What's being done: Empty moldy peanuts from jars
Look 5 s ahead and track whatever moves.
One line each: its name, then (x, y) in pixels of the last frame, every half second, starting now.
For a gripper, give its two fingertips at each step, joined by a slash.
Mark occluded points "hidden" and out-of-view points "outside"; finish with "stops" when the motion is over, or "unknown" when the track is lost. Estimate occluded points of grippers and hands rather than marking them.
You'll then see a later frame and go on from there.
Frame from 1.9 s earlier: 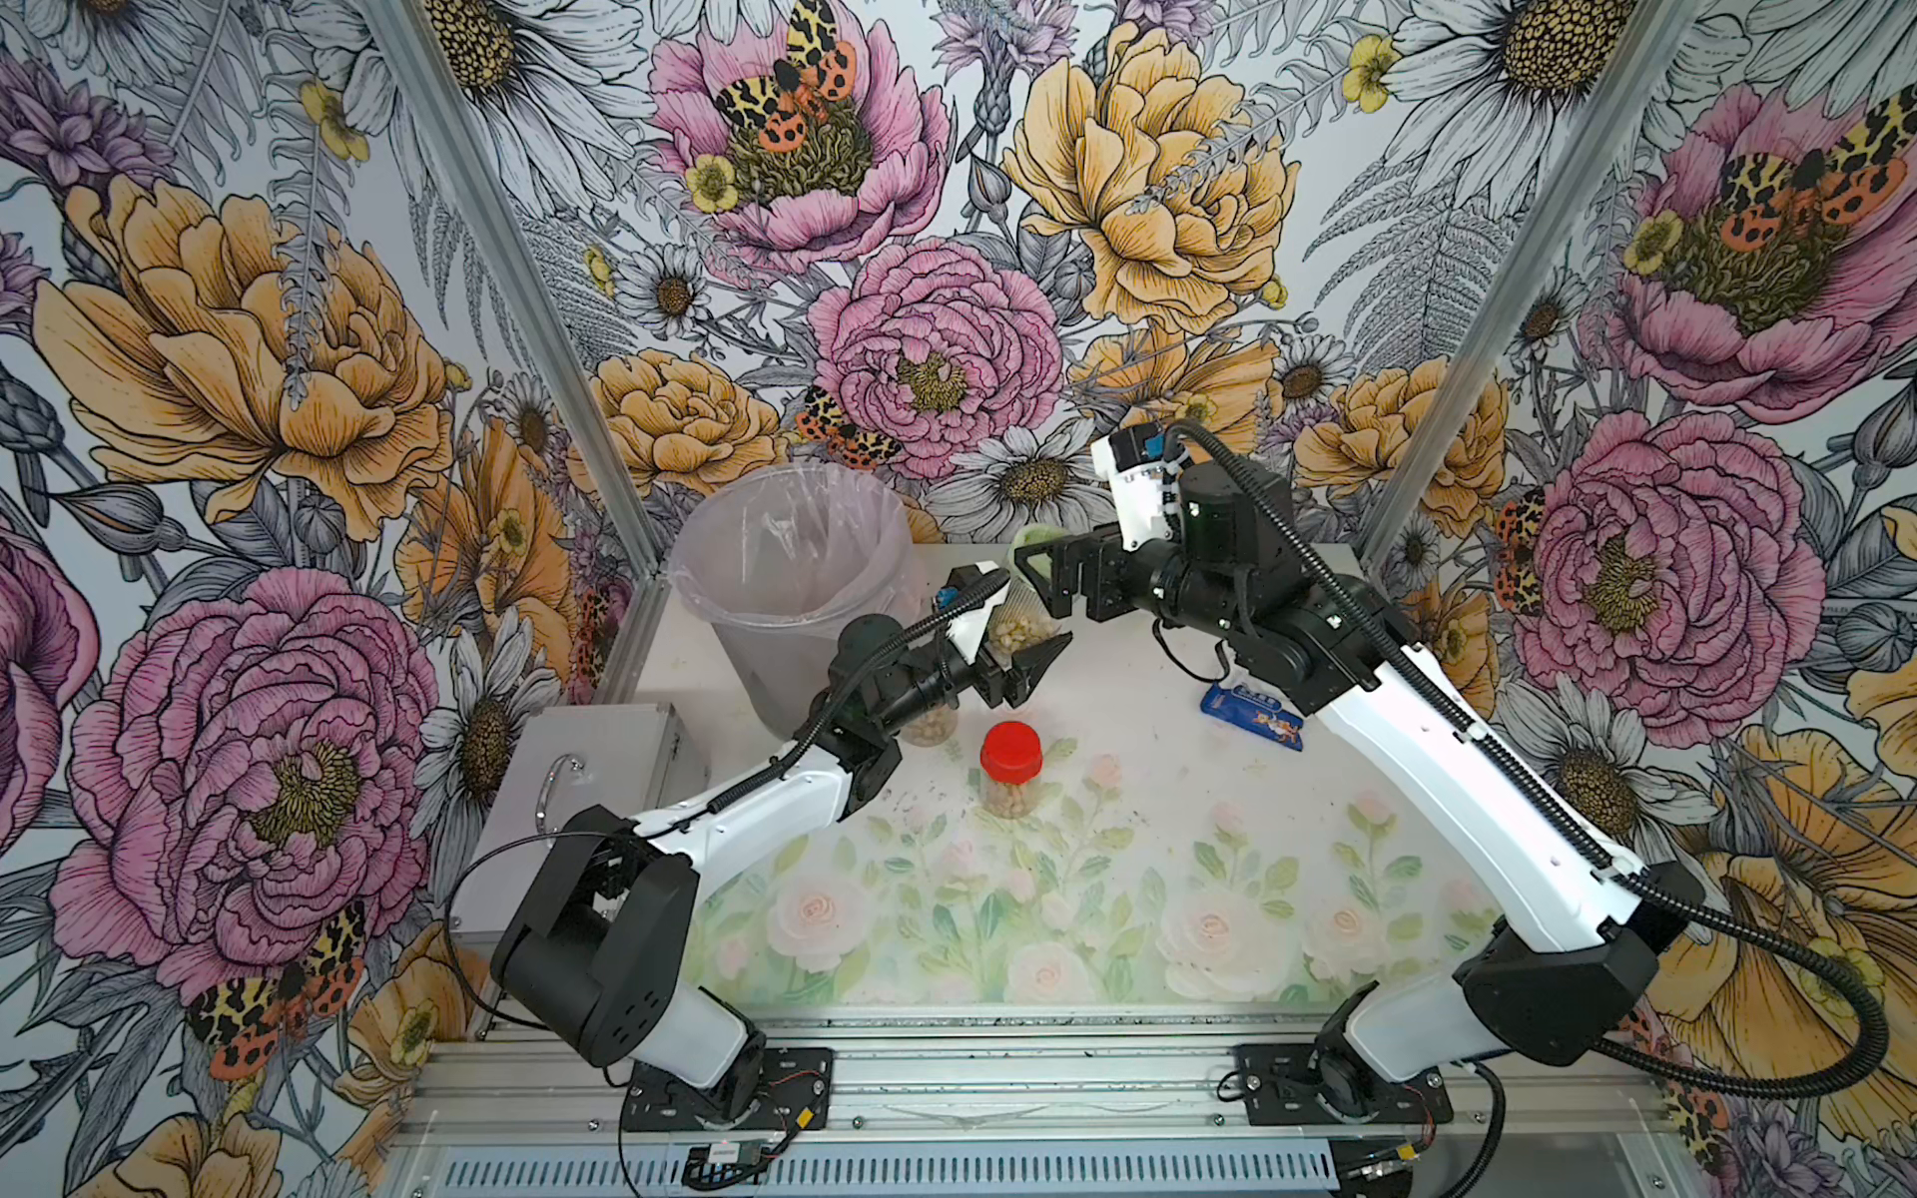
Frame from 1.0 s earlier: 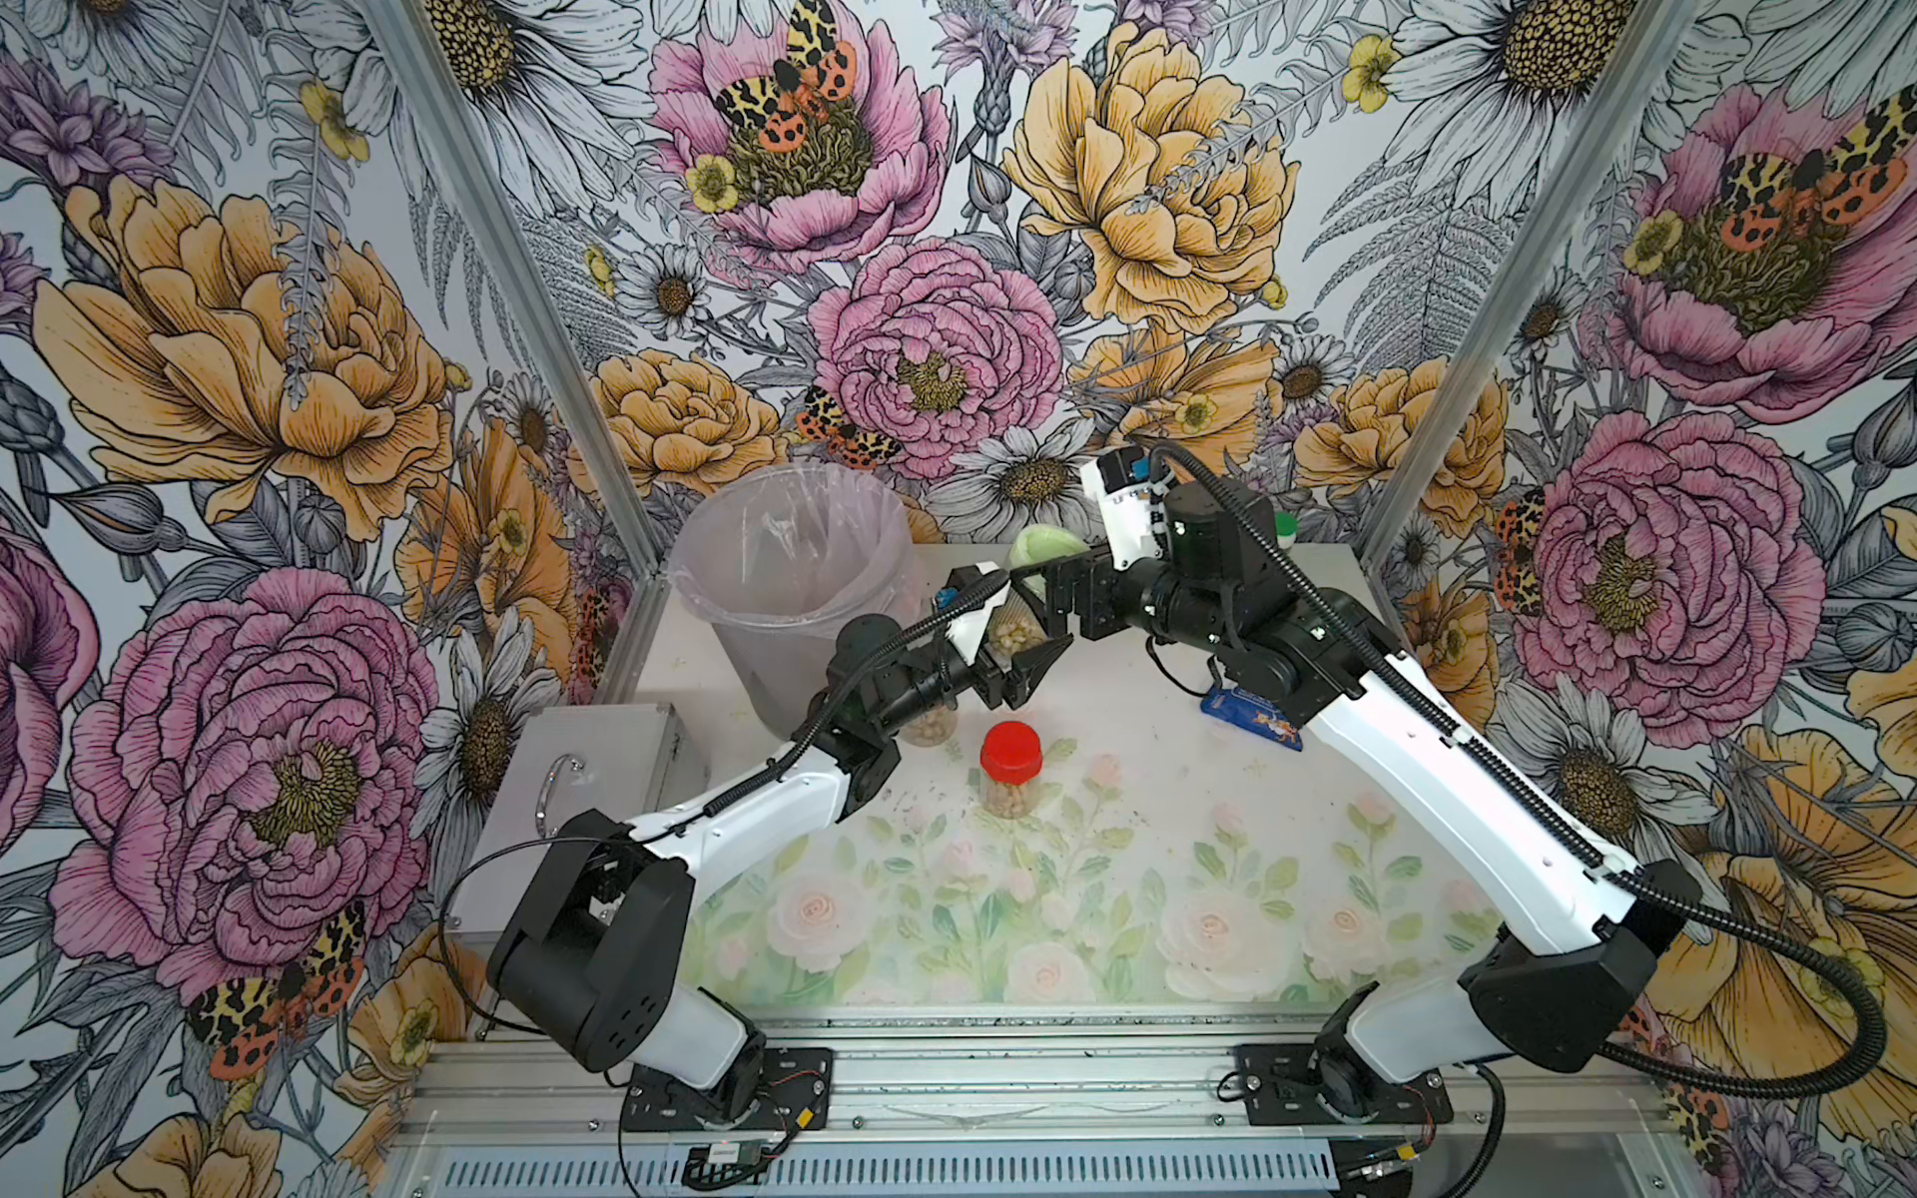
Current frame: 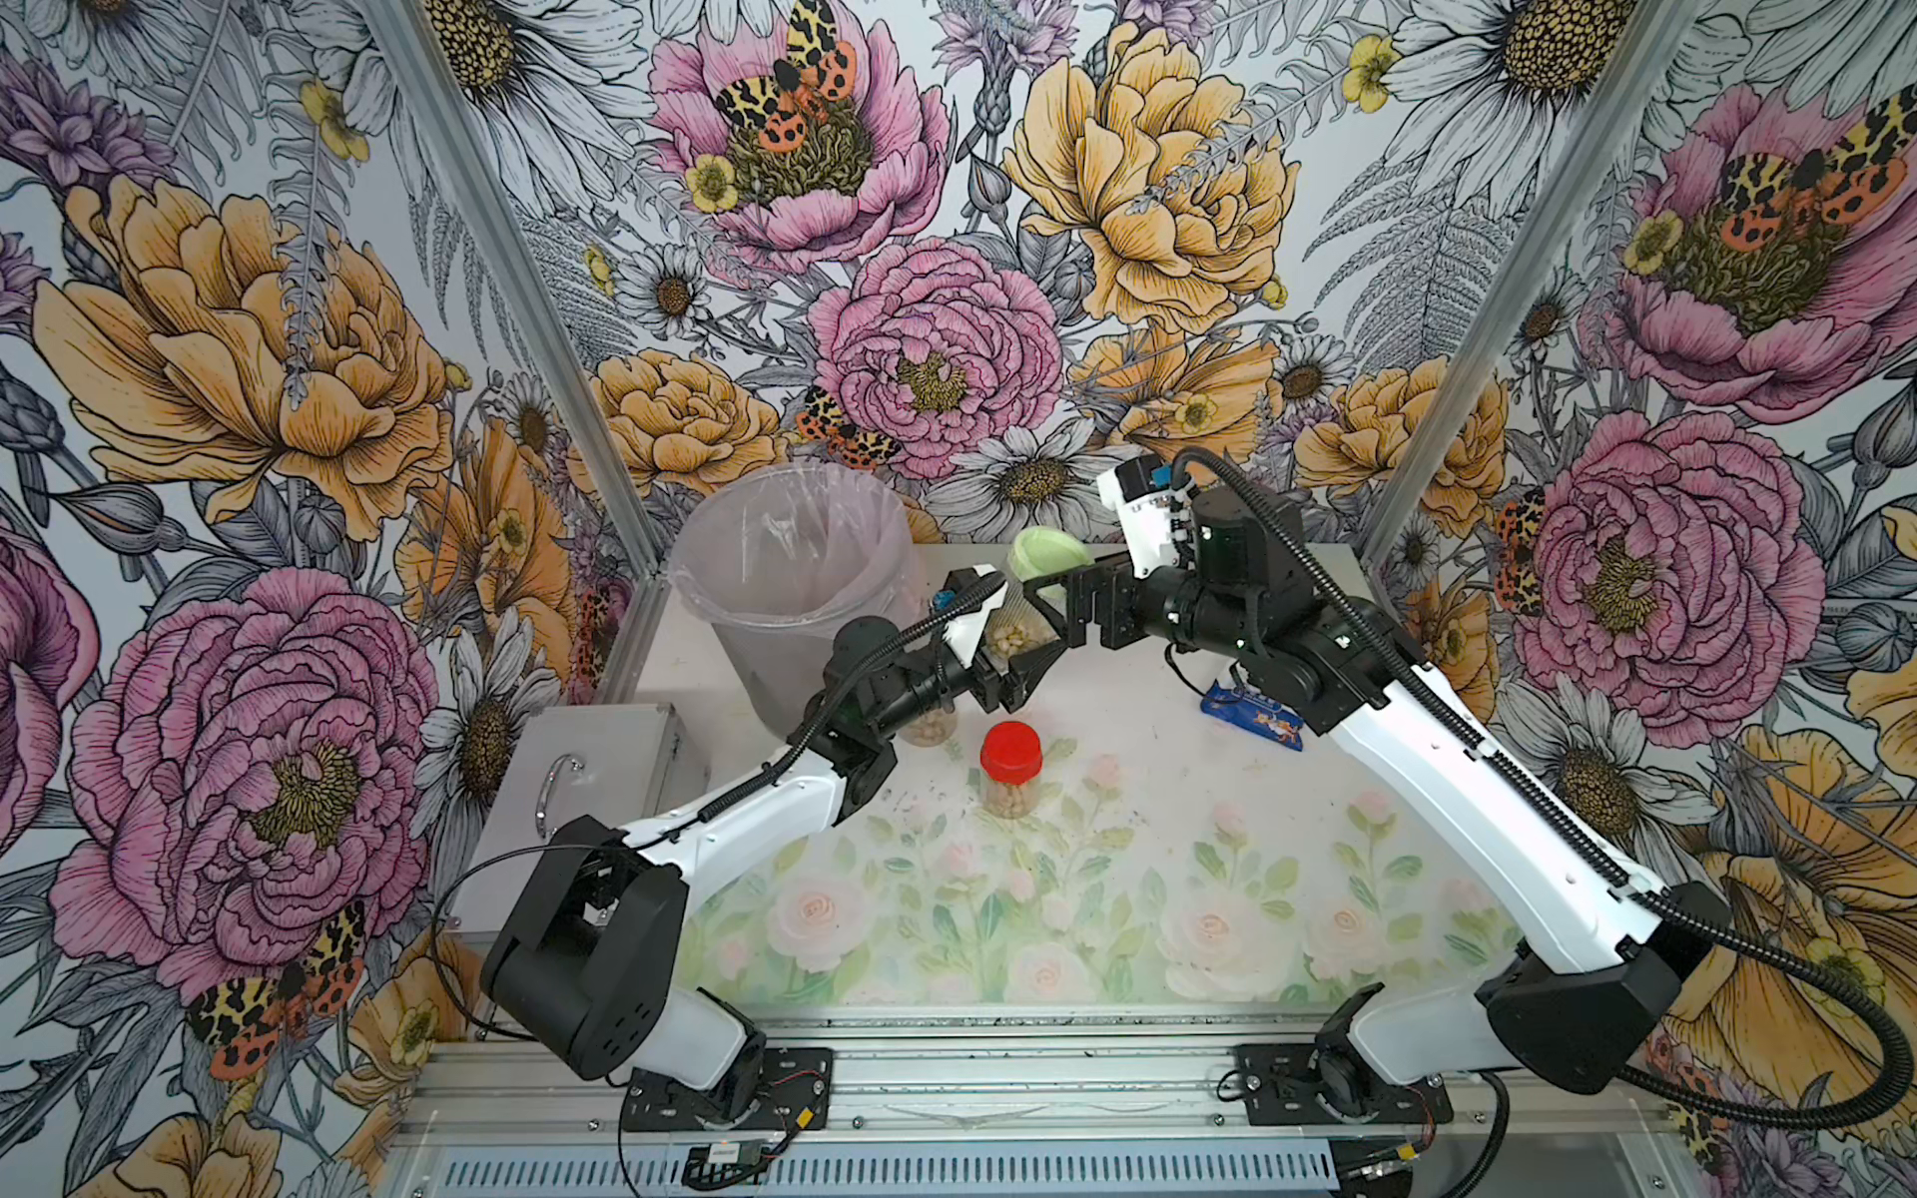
robot's right gripper: (1030, 585)/(1096, 566) (1042, 583)/(1108, 566) (1050, 581)/(1116, 566) (1066, 572)/(1132, 561) (1063, 567)/(1130, 559) (1099, 537)/(1166, 536) (1123, 516)/(1185, 512) (1055, 548)/(1113, 536) (1032, 561)/(1090, 542) (1020, 563)/(1079, 540) (1008, 566)/(1066, 543)

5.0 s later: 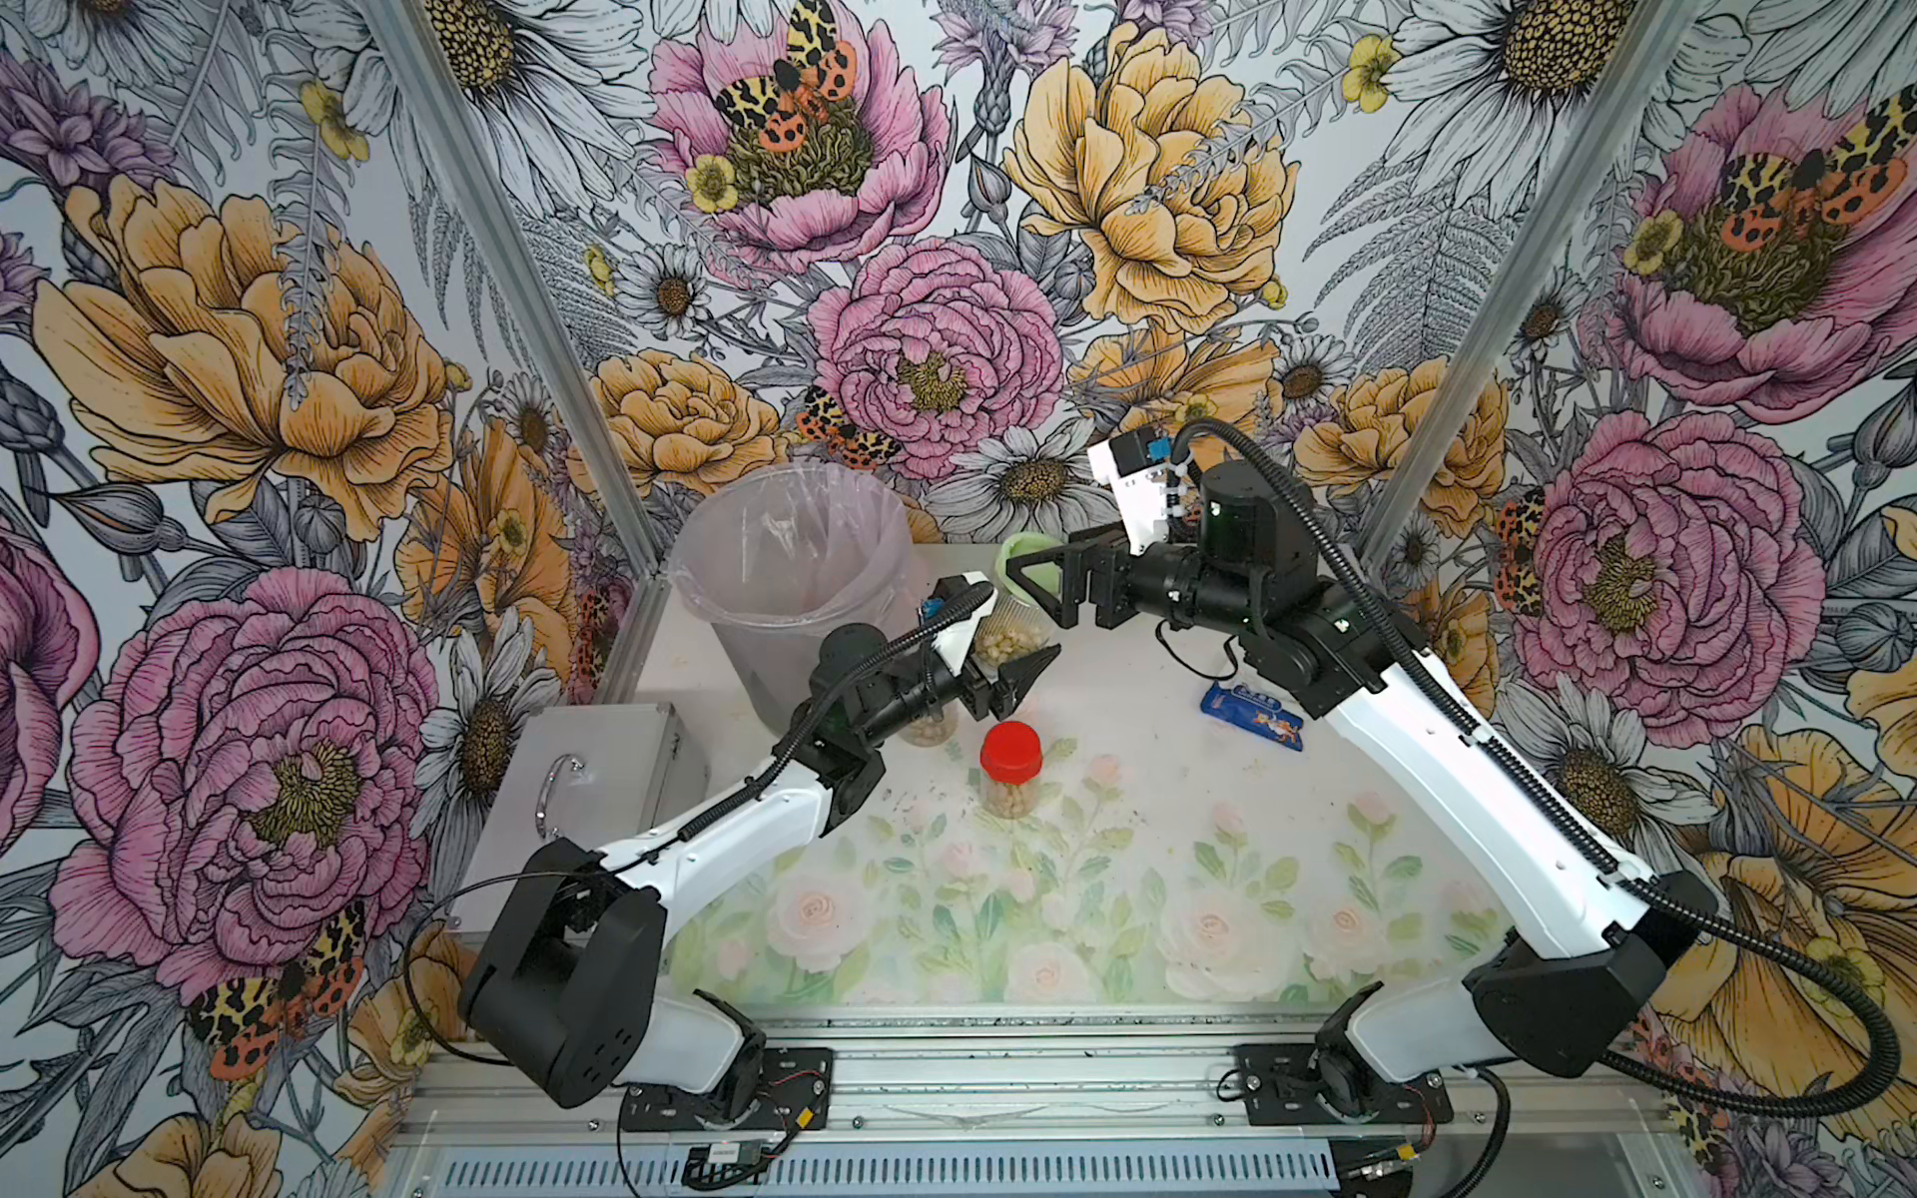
clear jar of peanuts: (1012, 614) (1012, 614) (1012, 614) (1012, 614) (1012, 616) (1010, 622) (1017, 634) (1027, 648) stops
light green lid: (1033, 569) (1033, 569) (1033, 569) (1033, 569) (1033, 570) (1031, 574) (1044, 588) (1062, 604) (1072, 616) stops
robot's left gripper: (1013, 596)/(1059, 648) (1013, 596)/(1059, 649) (1013, 596)/(1059, 649) (1013, 596)/(1058, 649) (1013, 597)/(1058, 650) (1016, 606)/(1058, 660) (1030, 619)/(1065, 677) (1043, 634)/(1069, 698) (1044, 641)/(1064, 708) stops
robot's right gripper: (1008, 566)/(1066, 543) (1004, 570)/(1062, 545) (1000, 573)/(1058, 548) (999, 575)/(1055, 550) (1000, 576)/(1050, 554) (999, 591)/(1042, 560) (1023, 611)/(1047, 568) (1052, 638)/(1061, 587) (1062, 656)/(1066, 599) (1063, 653)/(1070, 591) (1059, 646)/(1071, 579)

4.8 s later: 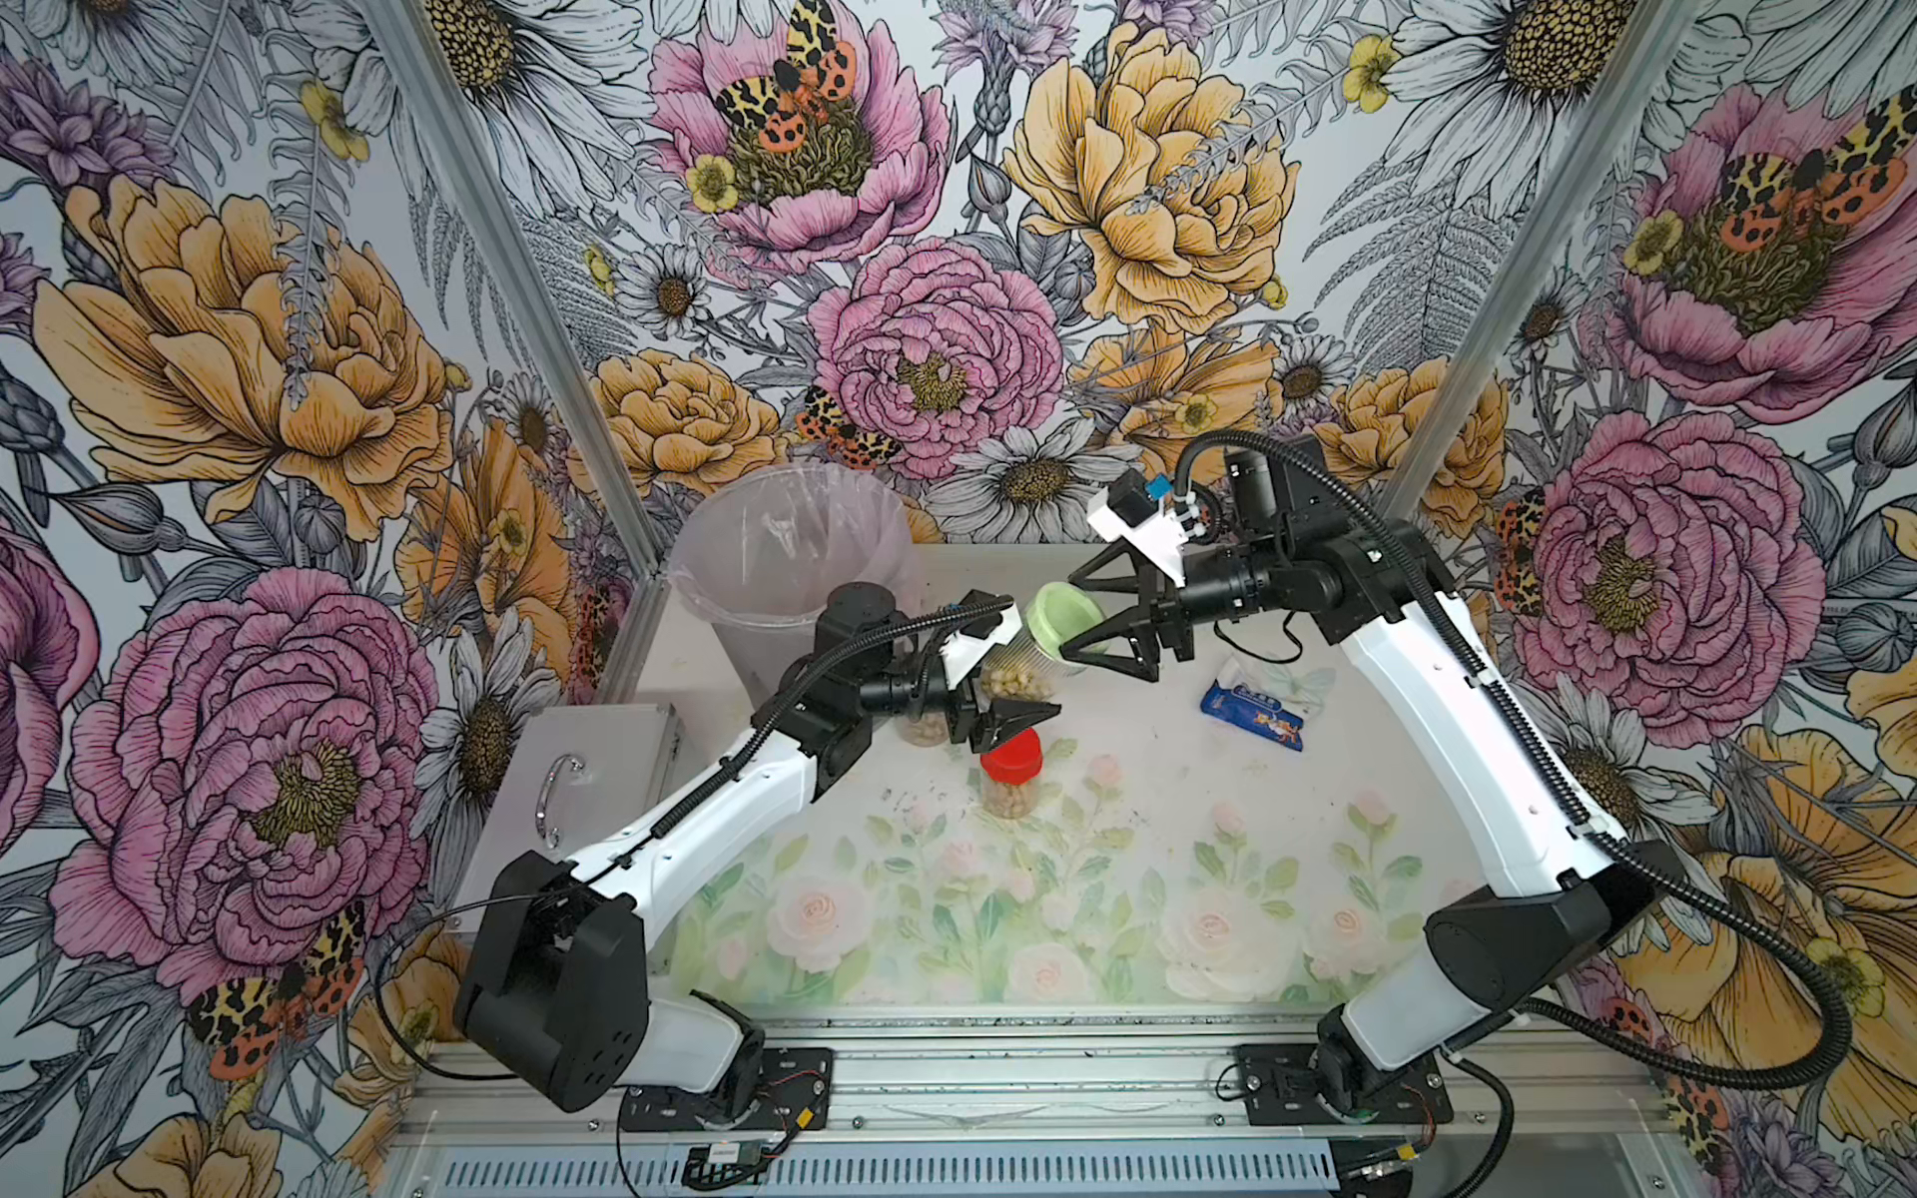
robot's left gripper: (1036, 642)/(1056, 707) (1035, 642)/(1056, 707) (1034, 641)/(1055, 705) (1028, 641)/(1054, 704) (1024, 635)/(1051, 700) (1027, 649)/(1049, 715) (1023, 653)/(1042, 720) (1011, 663)/(1027, 730) stops
robot's right gripper: (1062, 651)/(1071, 586) (1051, 647)/(1066, 582) (1049, 648)/(1066, 589) (1051, 642)/(1068, 593) (1057, 643)/(1071, 593) (1068, 666)/(1072, 607) (1073, 680)/(1067, 611) stops

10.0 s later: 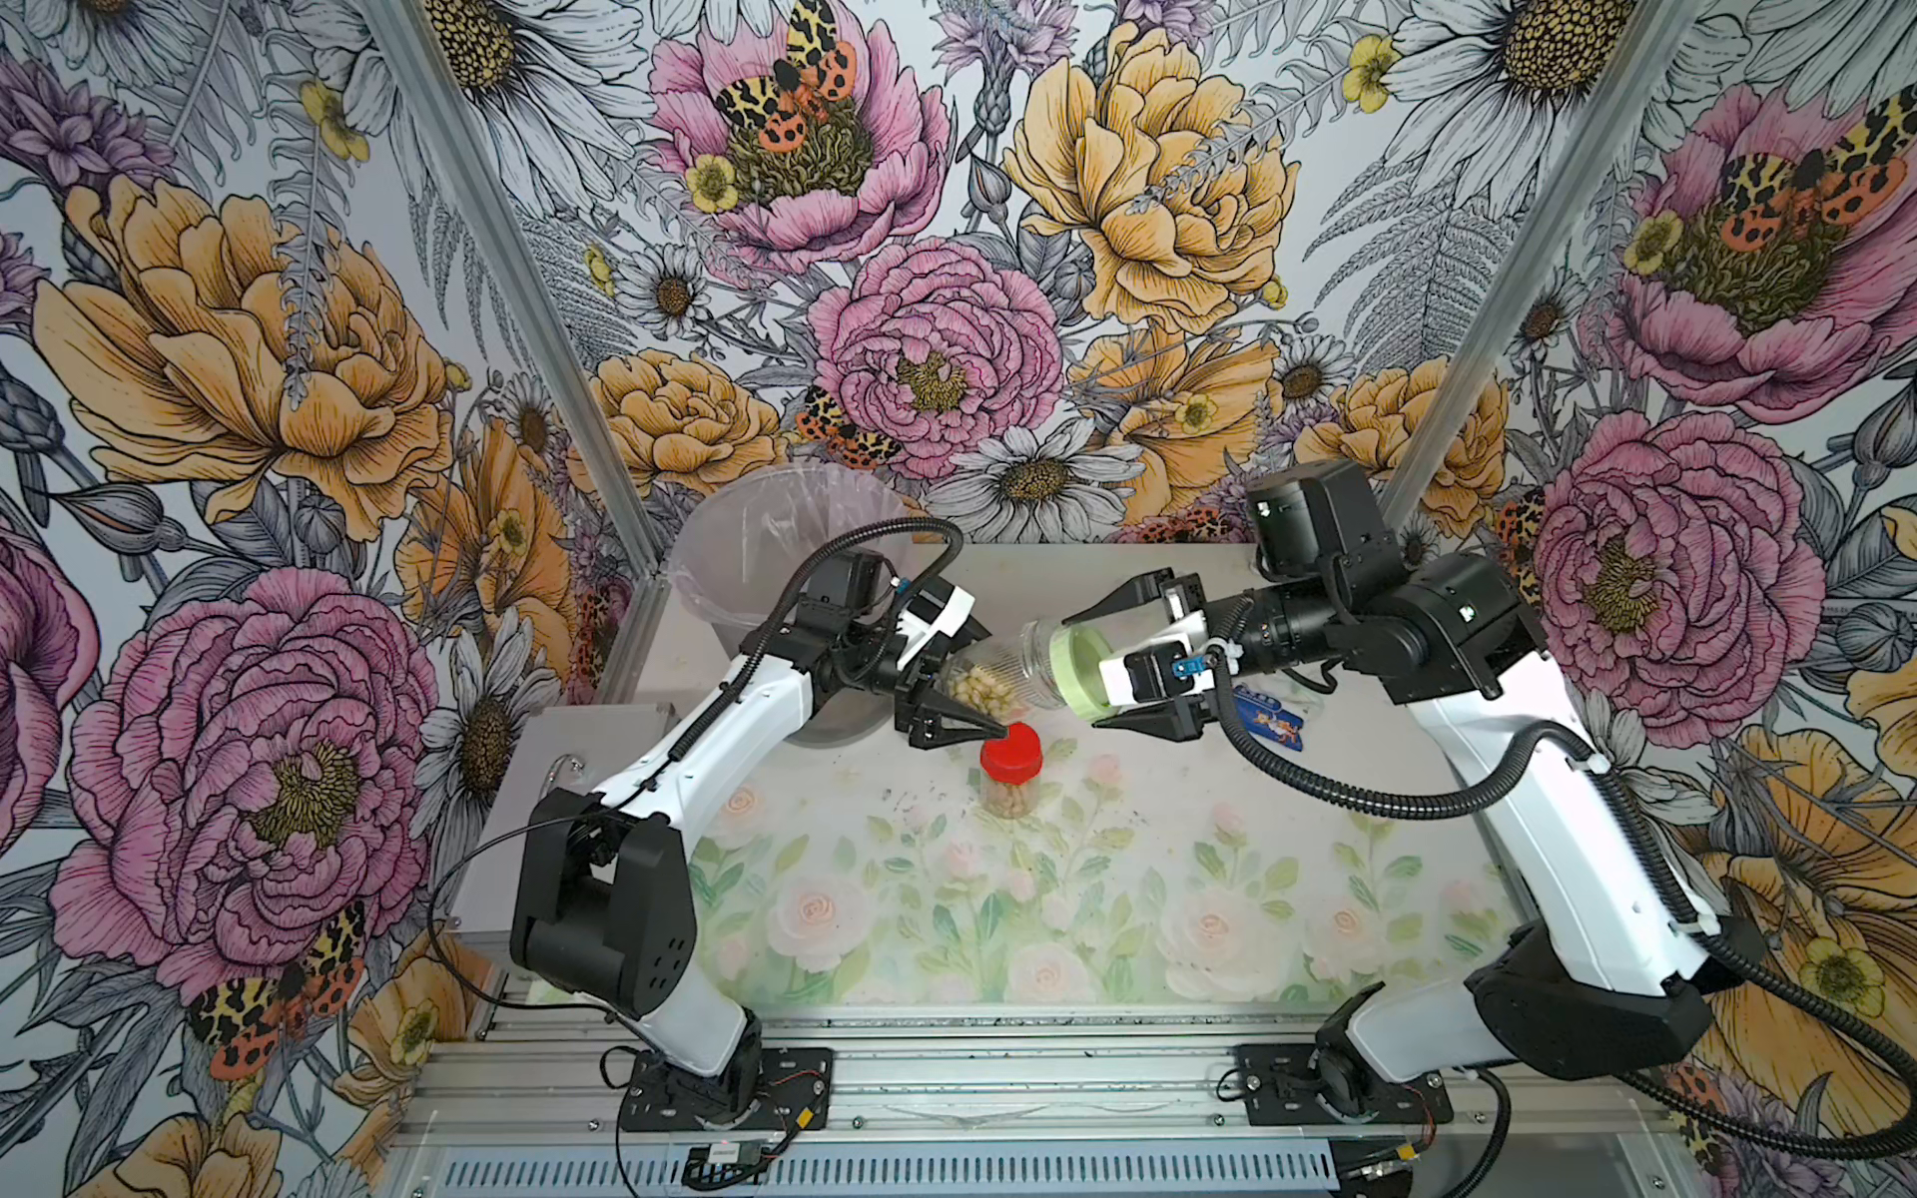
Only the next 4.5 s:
clear jar of peanuts: (1003, 677) (1003, 665) (1012, 641) (1023, 612) (1033, 584) (1054, 587) (1062, 600) (1076, 608) (1075, 611) (1024, 577)
light green lid: (1084, 671) (1126, 608) (1147, 587) (1165, 586) (1183, 584) (1192, 623) (1195, 641) stops
robot's left gripper: (1025, 668)/(1004, 729) (1011, 658)/(993, 719) (1017, 635)/(1006, 697) (1041, 616)/(1039, 674) (1035, 583)/(1044, 633) (1055, 585)/(1081, 636) (1053, 592)/(1089, 641) (1069, 607)/(1112, 660) (1055, 613)/(1100, 663) (1009, 581)/(1059, 630)
robot's right gripper: (1094, 717)/(1068, 627) (1122, 653)/(1120, 573) (1128, 607)/(1151, 567) (1150, 579)/(1191, 573) (1160, 582)/(1203, 586) (1171, 608)/(1216, 623) (1175, 629)/(1220, 649) stops

